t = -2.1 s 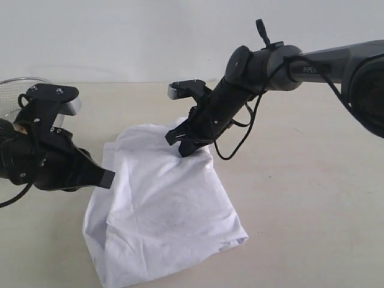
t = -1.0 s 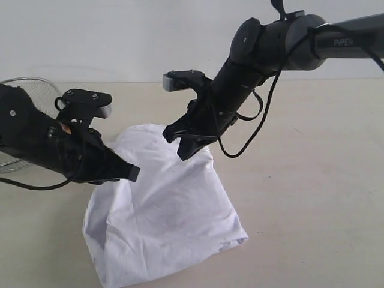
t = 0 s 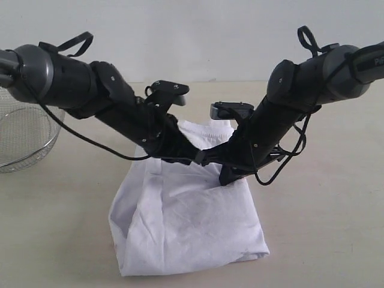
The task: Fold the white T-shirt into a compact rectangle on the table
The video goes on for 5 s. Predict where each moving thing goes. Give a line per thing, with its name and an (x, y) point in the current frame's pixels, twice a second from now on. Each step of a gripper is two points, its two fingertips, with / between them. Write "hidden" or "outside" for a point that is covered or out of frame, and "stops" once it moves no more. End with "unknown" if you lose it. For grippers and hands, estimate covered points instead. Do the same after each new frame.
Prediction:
white T-shirt: (188, 204) (220, 197) (261, 188) (261, 188) (261, 188) (259, 187) (260, 186) (265, 182) (270, 177) (269, 178) (264, 181)
robot's left gripper: (187, 162)/(189, 163) (190, 131)/(192, 131) (154, 133)/(156, 134) (152, 138)/(153, 139) (152, 138)/(154, 139) (152, 141)/(153, 141) (152, 141)/(153, 141) (151, 145)/(153, 145) (148, 167)/(150, 168) (185, 169)/(187, 169) (213, 155)/(215, 156)
robot's right gripper: (230, 189)/(230, 189) (259, 186)/(259, 186) (294, 177)/(294, 177) (230, 161)/(243, 158) (203, 176)/(228, 174) (212, 175)/(219, 175) (217, 158)/(218, 158) (263, 118)/(263, 118) (300, 106)/(301, 106) (301, 95)/(301, 95) (290, 103)/(291, 103)

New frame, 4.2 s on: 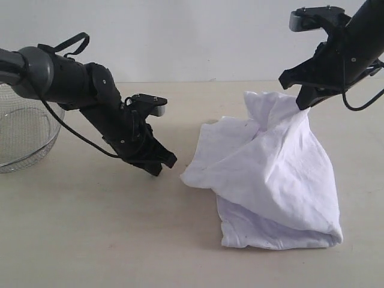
white T-shirt: (272, 176) (267, 179) (263, 182) (258, 185) (258, 185) (258, 185) (258, 185) (258, 185) (257, 184) (252, 176) (240, 179)
robot's left gripper: (159, 172)/(161, 173) (196, 165)/(198, 165) (215, 158)/(217, 159) (233, 149)/(235, 149) (223, 149)/(224, 149) (209, 152)/(210, 153) (218, 116)/(219, 115) (206, 159)/(223, 147) (233, 160)/(250, 151) (235, 113)/(236, 112) (193, 161)/(194, 161)
robot's right gripper: (300, 104)/(301, 104) (301, 98)/(302, 98) (282, 107)/(283, 107) (240, 152)/(240, 152) (236, 148)/(237, 148) (283, 120)/(284, 120) (322, 139)/(322, 139) (308, 134)/(308, 134) (306, 133)/(307, 133) (307, 132)/(307, 132) (286, 136)/(286, 136)

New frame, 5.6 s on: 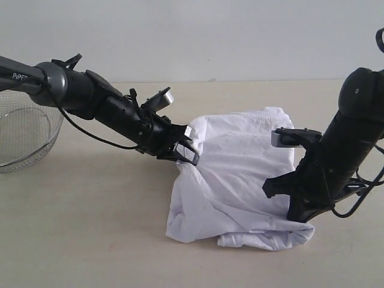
white T-shirt: (237, 179) (232, 177) (233, 179) (233, 179) (234, 179) (237, 180) (241, 182) (243, 182) (244, 183) (249, 184) (252, 184)
robot's left gripper: (197, 161)/(199, 161) (185, 140)/(186, 139) (180, 128)/(185, 126) (208, 147)/(211, 146) (195, 231)/(197, 231) (177, 247)/(179, 247) (182, 207)/(184, 207) (210, 172)/(211, 172) (203, 228)/(204, 228) (208, 204)/(210, 204) (199, 118)/(201, 119)
robot's right gripper: (292, 227)/(292, 227) (290, 226)/(291, 226) (288, 226)/(289, 226) (289, 212)/(289, 212) (275, 214)/(276, 214) (293, 226)/(294, 226) (300, 225)/(301, 225) (300, 224)/(301, 224) (300, 224)/(301, 224) (317, 185)/(317, 185) (294, 100)/(294, 100)

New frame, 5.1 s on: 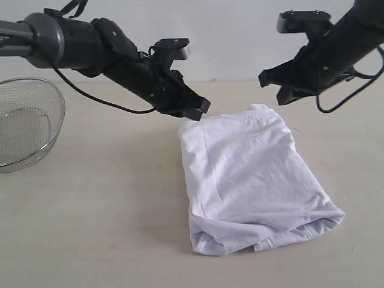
white T-shirt: (252, 184) (252, 184) (252, 184) (254, 185) (254, 185) (254, 185) (254, 185) (254, 185) (255, 169) (256, 148) (258, 129)
robot's left gripper: (202, 116)/(204, 116) (205, 144)/(207, 145) (204, 141)/(205, 141) (198, 138)/(200, 138) (196, 113)/(198, 113) (191, 117)/(192, 116) (178, 146)/(179, 146) (180, 137)/(181, 137) (178, 137)/(179, 136) (174, 135)/(175, 134) (173, 134)/(174, 134)
robot's right gripper: (279, 101)/(279, 101) (262, 144)/(262, 144) (288, 148)/(288, 148) (312, 156)/(313, 156) (329, 141)/(330, 141) (325, 136)/(325, 136) (304, 155)/(313, 160) (274, 155)/(294, 161) (263, 148)/(264, 149) (267, 109)/(268, 110) (273, 107)/(274, 107)

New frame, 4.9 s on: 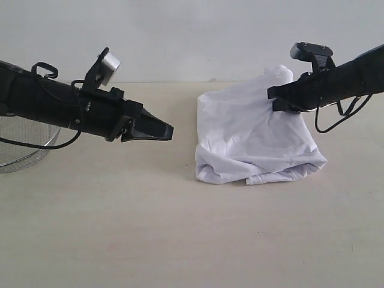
white T-shirt: (257, 131) (262, 125) (262, 122) stops
robot's left gripper: (173, 134)/(174, 134) (173, 134)/(174, 134) (173, 134)/(174, 134) (173, 134)/(174, 134) (180, 82)/(182, 82) (222, 103)/(223, 103) (242, 122)/(243, 123) (224, 151)/(225, 152) (222, 149)/(224, 150) (212, 113)/(214, 114) (125, 165)/(127, 166)
robot's right gripper: (274, 105)/(275, 105) (285, 99)/(286, 99) (281, 105)/(282, 106) (271, 102)/(292, 108) (292, 84)/(293, 84) (289, 137)/(290, 137) (294, 137)/(295, 137) (298, 152)/(299, 152) (318, 126)/(319, 126) (357, 79)/(357, 79) outside

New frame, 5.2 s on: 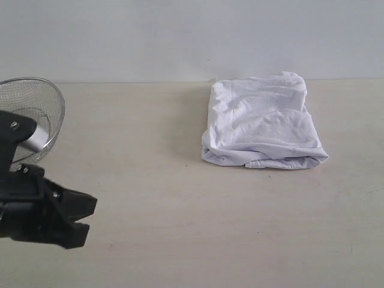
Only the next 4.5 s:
robot's left gripper: (93, 202)/(95, 203) (69, 191)/(71, 192) (67, 188)/(70, 189) (67, 188)/(70, 189) (67, 188)/(70, 189) (67, 188)/(70, 189) (67, 188)/(70, 189) (67, 188)/(70, 189) (62, 180)/(65, 181) outside

